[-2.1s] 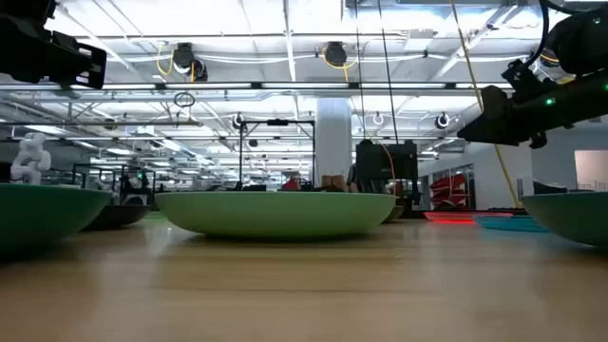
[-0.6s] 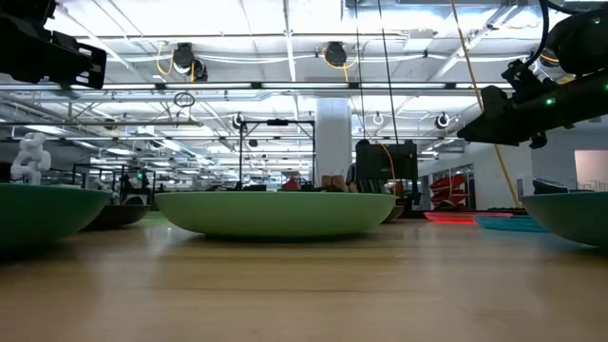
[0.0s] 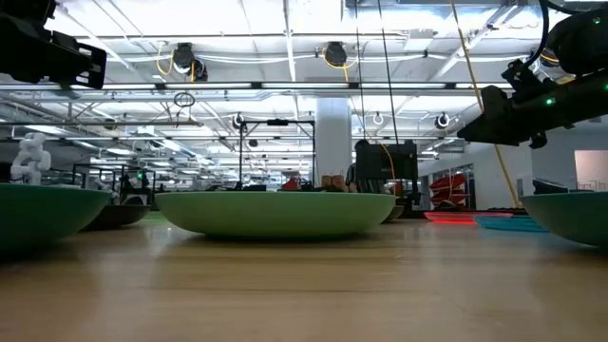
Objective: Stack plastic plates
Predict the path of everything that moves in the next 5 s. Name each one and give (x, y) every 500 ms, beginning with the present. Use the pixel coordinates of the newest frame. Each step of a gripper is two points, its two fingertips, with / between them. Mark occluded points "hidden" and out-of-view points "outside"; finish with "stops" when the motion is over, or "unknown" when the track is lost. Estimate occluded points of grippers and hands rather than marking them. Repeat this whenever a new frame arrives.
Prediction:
robot's left gripper: (87, 61)/(75, 58) (87, 61)/(75, 58) (87, 61)/(75, 59) outside outside outside outside stops
robot's right gripper: (459, 144)/(466, 146) (459, 144)/(466, 146) (459, 144)/(466, 146) (451, 129)/(456, 136) (439, 84)/(437, 95) (435, 79)/(431, 90) (530, 136)/(516, 145) (538, 149)/(519, 151) (572, 179)/(526, 181) (550, 202)/(511, 201) (548, 219)/(509, 216)

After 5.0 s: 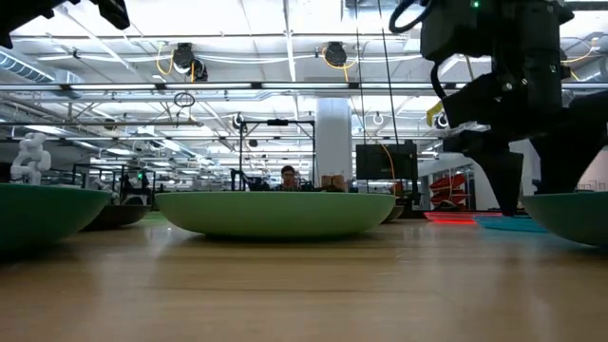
dark teal plastic plate: (584, 218) (583, 218) (587, 209) (512, 125) (386, 32) (285, 88) (276, 142) (285, 185) (283, 190) (279, 192) (275, 194)
robot's right gripper: (548, 219)/(509, 216) (554, 223)/(532, 222) (578, 217)/(576, 217) (539, 131)/(539, 131) (360, 85)/(360, 85) (331, 135)/(331, 136) (331, 169)/(331, 169) (333, 176)/(334, 177) (327, 173)/(332, 177) (305, 128)/(309, 134) (322, 56)/(321, 63)

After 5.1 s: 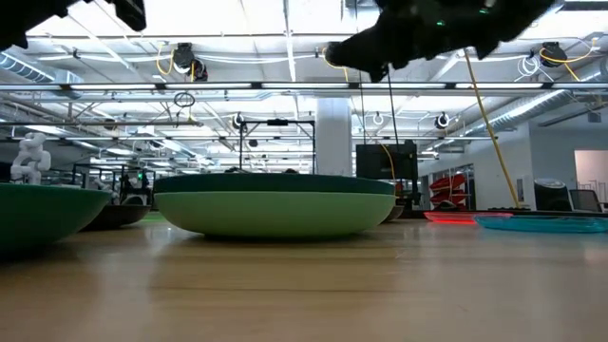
robot's left gripper: outside outside (200, 53)/(198, 43) (106, 118)/(101, 114) (80, 134)/(72, 131) (82, 136)/(55, 127) (90, 159)/(50, 155) (88, 180)/(42, 181) (94, 179)/(51, 178) (93, 193)/(52, 195) (88, 209)/(45, 215)
robot's right gripper: (334, 50)/(332, 55) (382, 27)/(377, 31) (405, 32)/(399, 36) (407, 38)/(401, 42) stops

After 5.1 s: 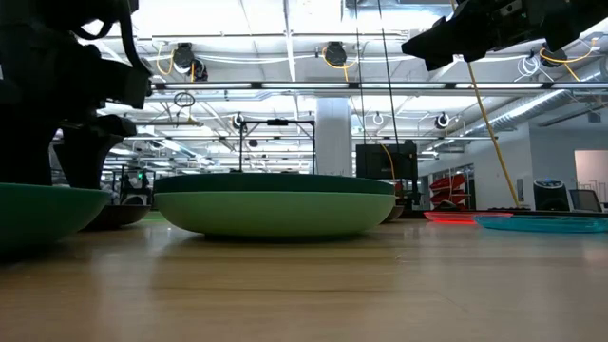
dark green plastic plate: (30, 217) (30, 217) (31, 217) (34, 217) (39, 172) (40, 76) (106, 40) (220, 111) (236, 147) (242, 160) (244, 161)
robot's left gripper: (87, 209)/(42, 214) (75, 209)/(27, 214) (67, 210)/(43, 213) (53, 211)/(48, 211) (36, 178)/(34, 178) (47, 118)/(45, 117) (131, 87)/(130, 86) (175, 125)/(176, 124) (187, 144)/(188, 143) (192, 141)/(194, 140) (193, 141)/(195, 139)

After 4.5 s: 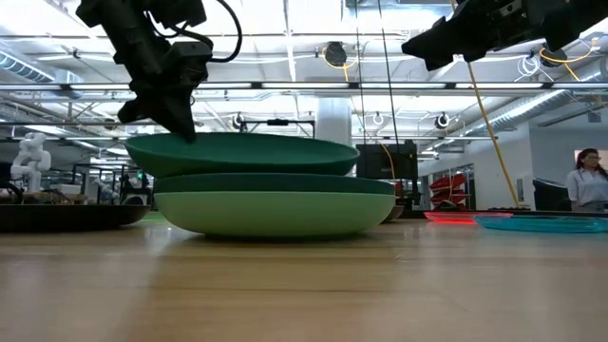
dark green plastic plate: (242, 160) (244, 161) (245, 161) (245, 161) (246, 162) (248, 164) (256, 176) (273, 181) stops
robot's left gripper: (192, 141)/(194, 140) (193, 141)/(195, 139) (193, 141)/(195, 139) (193, 141)/(195, 139) (195, 140)/(197, 138) (197, 139)/(199, 137) (197, 139)/(203, 135) (201, 133)/(205, 127) (234, 71)/(233, 69) (243, 69)/(242, 71) (219, 77)/(218, 79)
robot's right gripper: (408, 42)/(402, 46) (408, 42)/(402, 46) (408, 42)/(402, 46) (408, 42)/(402, 46) (408, 42)/(402, 46) (408, 42)/(402, 46) (408, 42)/(402, 46) (408, 42)/(402, 46) (395, 60)/(394, 65) (366, 90)/(368, 94) (348, 120)/(352, 122)

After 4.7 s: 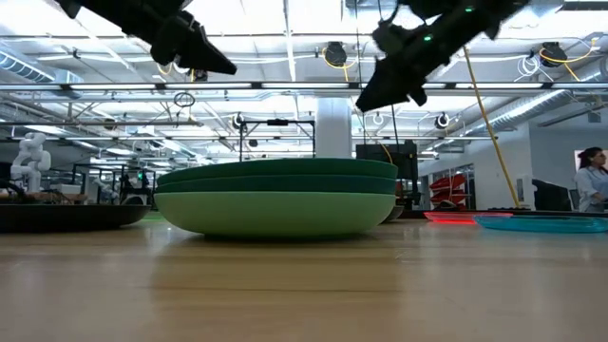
small dark gray plate: (351, 214) (351, 214) (351, 214) (351, 214) (351, 214) (351, 214) (350, 214) (350, 190) (343, 160) (314, 134) (282, 158)
robot's left gripper: (235, 69)/(235, 71) (212, 90)/(211, 91) (207, 98)/(207, 100) stops
robot's right gripper: (356, 106)/(359, 109) (349, 126)/(353, 127) (381, 167)/(385, 168) (387, 192)/(397, 193) (389, 211)/(399, 212) (384, 211)/(391, 212) (385, 211)/(386, 211) (385, 188)/(385, 188) (379, 149)/(379, 149) (351, 135)/(351, 135) (326, 162)/(326, 162)

